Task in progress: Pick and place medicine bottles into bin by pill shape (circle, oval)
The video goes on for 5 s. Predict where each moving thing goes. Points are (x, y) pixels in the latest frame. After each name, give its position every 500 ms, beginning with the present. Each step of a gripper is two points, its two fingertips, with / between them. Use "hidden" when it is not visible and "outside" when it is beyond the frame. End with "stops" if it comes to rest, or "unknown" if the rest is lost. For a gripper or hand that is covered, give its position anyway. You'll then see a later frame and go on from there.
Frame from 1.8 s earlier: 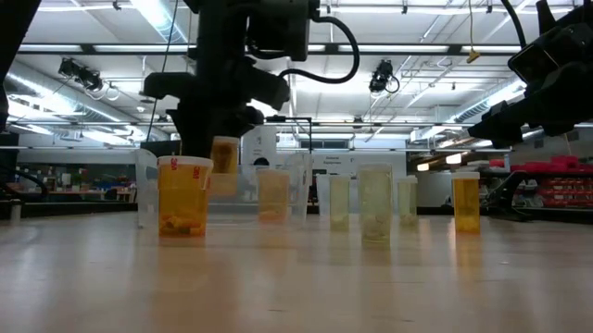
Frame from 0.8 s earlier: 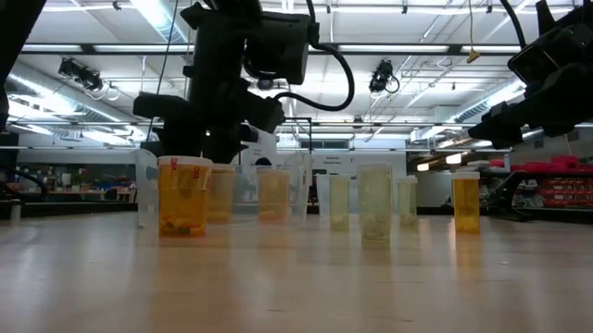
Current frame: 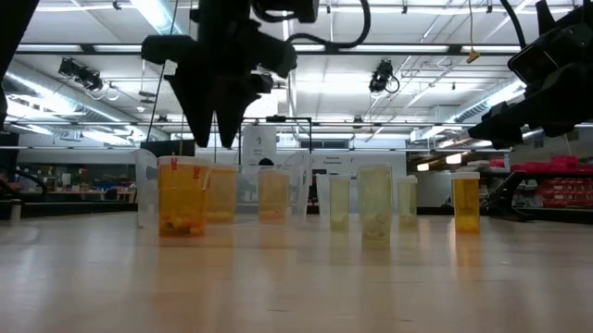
orange pill bottle with red print: (183, 196) (183, 196) (183, 196) (183, 196) (181, 195) (177, 193) (173, 192) (190, 158) (236, 123) (258, 126) (254, 149)
robot's left gripper: (224, 146)/(202, 147) (213, 138)/(185, 130) (209, 156)/(171, 147) (212, 156)/(167, 142) (210, 169)/(159, 167) (204, 179)/(157, 181) (198, 178)/(164, 180) (209, 148)/(176, 145) (253, 107)/(231, 104) (267, 116)/(255, 117) (279, 123)/(270, 122)

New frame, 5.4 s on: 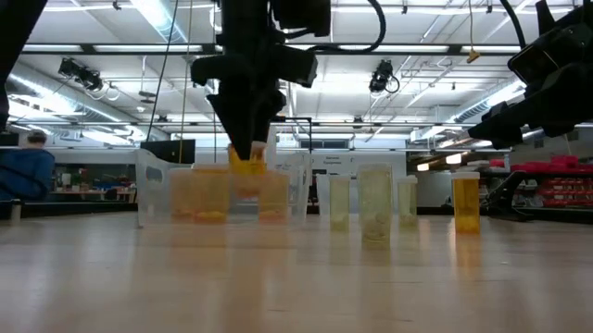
orange pill bottle with red print: (247, 170) (268, 170) (269, 182) (265, 193) stops
robot's left gripper: (257, 158)/(245, 159) (277, 157)/(268, 158) (272, 170)/(262, 170) (271, 170)/(258, 169) (275, 141)/(263, 141) (223, 114)/(206, 116) (194, 85)/(185, 81) (160, 111)/(153, 104) (139, 143)/(131, 138) (136, 109)/(128, 102) (139, 90)/(131, 83)

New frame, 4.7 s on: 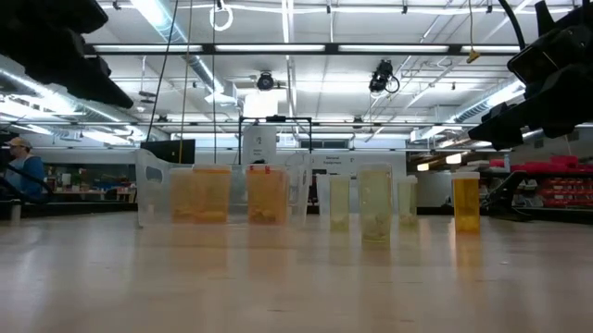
robot's left gripper: (131, 103)/(121, 95) (144, 100)/(137, 96) (146, 109)/(142, 107) (136, 79)/(135, 78) (122, 58)/(122, 58) (120, 69)/(120, 69) (132, 73)/(127, 74) stops

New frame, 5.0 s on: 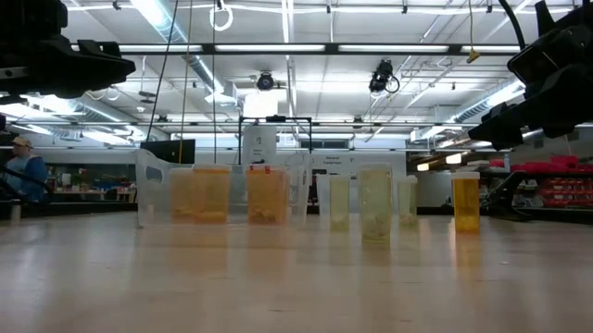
robot's right gripper: (497, 124)/(468, 140) (497, 124)/(468, 140) (497, 124)/(468, 139) (489, 110)/(463, 128) (475, 23)/(450, 46) (440, 75)/(434, 97) (408, 116)/(407, 130) (399, 152)/(405, 158) (395, 165)/(399, 170) (395, 168)/(397, 171) (406, 195)/(407, 194)

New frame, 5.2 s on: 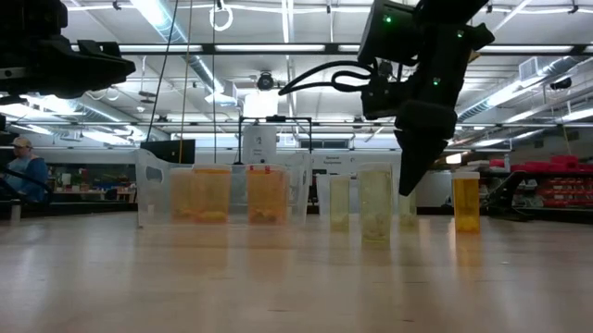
small pale yellow pill bottle: (408, 202) (401, 195) (381, 176) (355, 146) (354, 149) hidden hidden hidden hidden hidden hidden
robot's right gripper: (406, 194)/(407, 193) (405, 194)/(407, 193) (379, 167)/(382, 168) (353, 141)/(358, 142) (352, 145)/(359, 147) (361, 174)/(369, 174) (375, 187)/(384, 187) (378, 188)/(387, 188) (377, 188)/(387, 187) (374, 188)/(387, 187) (372, 176)/(386, 175)

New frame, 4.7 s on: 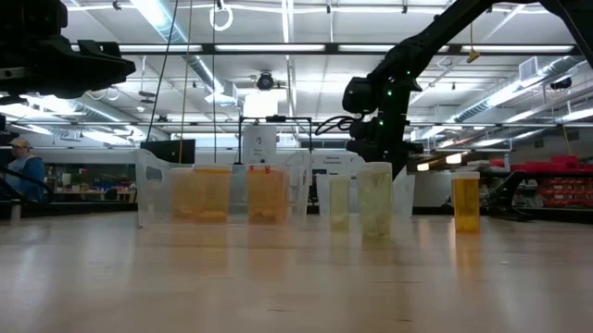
small pale yellow pill bottle: (339, 203) (339, 203) (339, 203) (339, 203) (339, 203) (339, 203) (339, 203) (339, 198) (339, 187) (343, 177) (347, 166)
robot's right gripper: (374, 187)/(387, 186) (367, 161)/(380, 162) (344, 144)/(353, 147) (335, 147)/(342, 152) (345, 159)/(351, 162) (359, 202)/(363, 200) (337, 192)/(344, 193) (336, 191)/(341, 191) (331, 171)/(335, 171) (331, 152)/(336, 151) (346, 160)/(351, 159)

